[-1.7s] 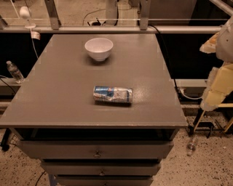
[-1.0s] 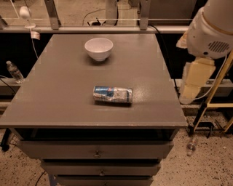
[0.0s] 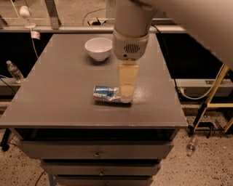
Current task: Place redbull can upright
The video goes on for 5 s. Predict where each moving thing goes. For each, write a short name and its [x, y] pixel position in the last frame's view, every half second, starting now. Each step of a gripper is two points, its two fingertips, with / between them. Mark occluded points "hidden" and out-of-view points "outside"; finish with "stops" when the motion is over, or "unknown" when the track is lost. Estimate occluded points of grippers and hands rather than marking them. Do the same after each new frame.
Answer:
blue and silver Red Bull can: [113, 94] [113, 94] [113, 94] [113, 94] [113, 94] [114, 94] [114, 94] [116, 89] [122, 76] [126, 66] [126, 62]
robot gripper with yellow fingers: [126, 101]/[122, 53] [111, 105]/[110, 62] [103, 107]/[104, 67] [97, 107]/[101, 70] [97, 106]/[101, 75] [99, 104]/[102, 82] [101, 102]/[103, 88] [103, 97]/[105, 83] [109, 81]/[110, 67] [114, 68]/[114, 54] [115, 62]/[115, 49]

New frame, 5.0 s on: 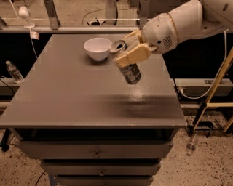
blue and silver Red Bull can: [126, 62] [124, 66] [123, 68] [122, 70] [121, 72] [122, 75] [121, 80] [120, 84] [119, 85] [118, 85] [117, 86]
robot gripper with yellow fingers: [115, 62]/[115, 49] [114, 63]/[116, 50] [114, 65]/[117, 52] [114, 67]/[117, 54] [114, 70]/[117, 57] [115, 74]/[118, 60] [114, 78]/[118, 64] [113, 82]/[116, 67] [111, 83]/[115, 68] [110, 84]/[114, 68] [110, 86]/[112, 68]

